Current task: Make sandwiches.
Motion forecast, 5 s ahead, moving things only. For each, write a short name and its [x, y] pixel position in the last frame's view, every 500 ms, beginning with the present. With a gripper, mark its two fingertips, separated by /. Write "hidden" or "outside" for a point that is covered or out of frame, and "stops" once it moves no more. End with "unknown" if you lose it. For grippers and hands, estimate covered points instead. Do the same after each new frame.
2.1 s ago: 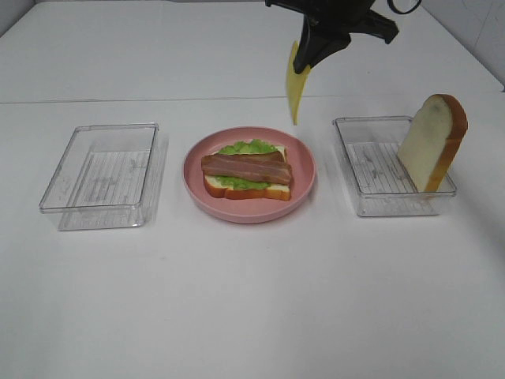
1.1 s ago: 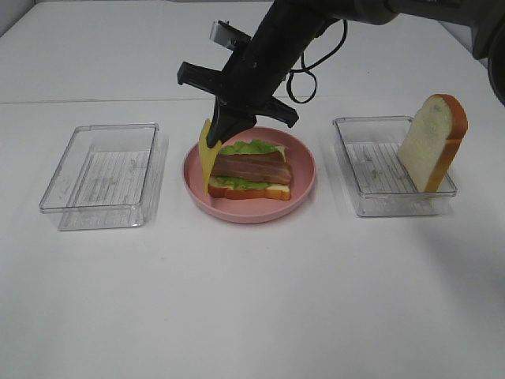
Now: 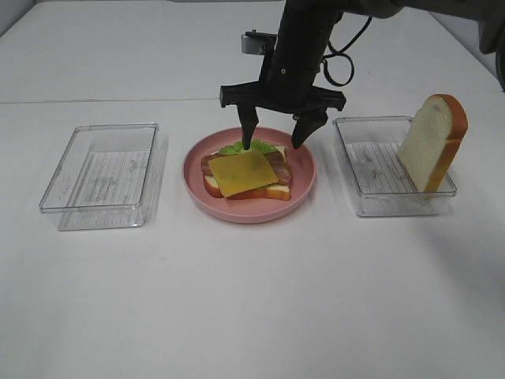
white bread slice: [433, 142] [433, 142] [433, 142] [433, 142] [432, 142] [424, 120] [399, 72] [304, 104] [251, 137] [237, 146] [239, 152]
black robot gripper: [246, 149]/[296, 148] [314, 74]/[371, 72] [407, 51]/[464, 56] [420, 99]/[476, 108] [434, 126]/[460, 123] [429, 105]/[450, 101] [410, 54]/[431, 56] [319, 93]/[336, 103] [262, 127]/[276, 140] [249, 135]/[265, 149] [242, 127]/[275, 164]

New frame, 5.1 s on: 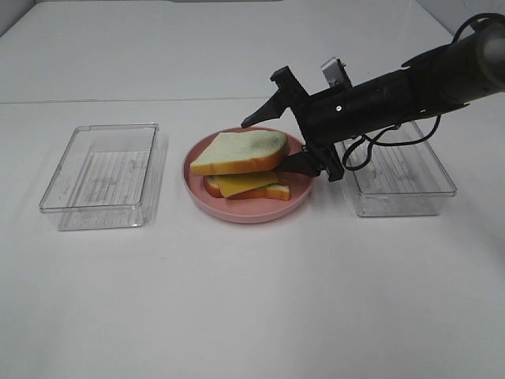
black robot gripper: [241, 126]/[276, 167] [283, 142]/[330, 167] [369, 133]/[432, 140] outside outside outside outside outside outside outside outside

